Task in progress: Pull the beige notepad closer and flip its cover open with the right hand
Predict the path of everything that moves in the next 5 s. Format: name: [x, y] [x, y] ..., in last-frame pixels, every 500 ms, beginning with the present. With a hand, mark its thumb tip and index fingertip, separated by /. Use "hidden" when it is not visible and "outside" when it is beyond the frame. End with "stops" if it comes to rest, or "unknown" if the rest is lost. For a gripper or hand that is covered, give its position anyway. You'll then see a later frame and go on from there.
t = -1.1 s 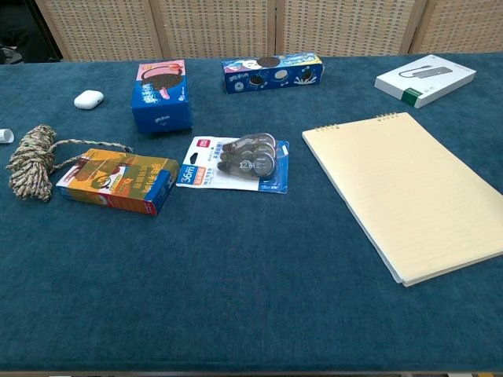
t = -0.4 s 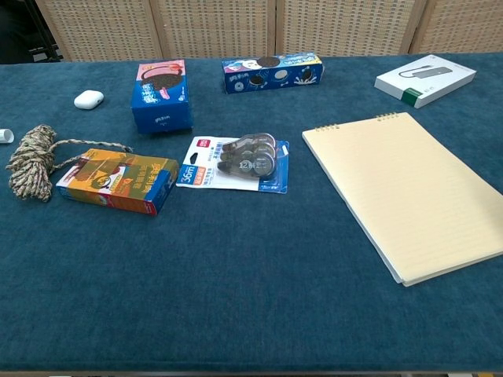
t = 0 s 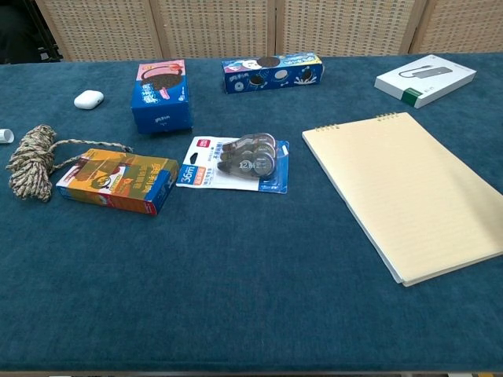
beige spiral notepad: [412, 189] [412, 189] [412, 189] [410, 187] [402, 180] [390, 170] [379, 160] [371, 154] [372, 155] [383, 166] [403, 194]
right robot hand: outside [501, 251]/[498, 214] [501, 259]/[494, 223] [498, 250]/[478, 216] [491, 233]/[471, 199] [478, 207]/[462, 175] [455, 193]/[440, 166] [442, 176]/[426, 164] [440, 175]/[431, 171] [453, 191]/[442, 188] [480, 229]/[468, 225]

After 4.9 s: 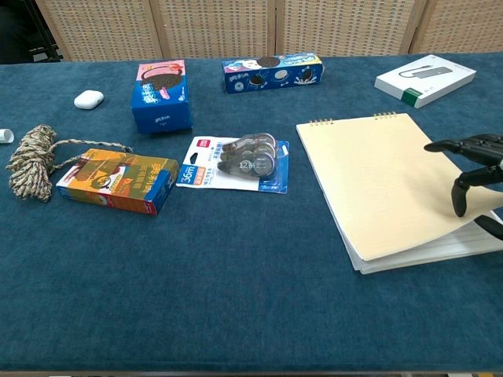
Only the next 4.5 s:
beige spiral notepad: [398, 187] [422, 220] [442, 246] [465, 277] [469, 285] [468, 278] [461, 243] [458, 222] [454, 227] [454, 228]
right robot hand: [475, 218]/[461, 215] [498, 273]/[496, 266] [501, 313]/[501, 303] [501, 364]/[501, 353] [501, 327]/[499, 319] [491, 180]/[474, 183] [459, 54]/[448, 63] [472, 24]/[464, 23] [476, 44]/[480, 4] outside

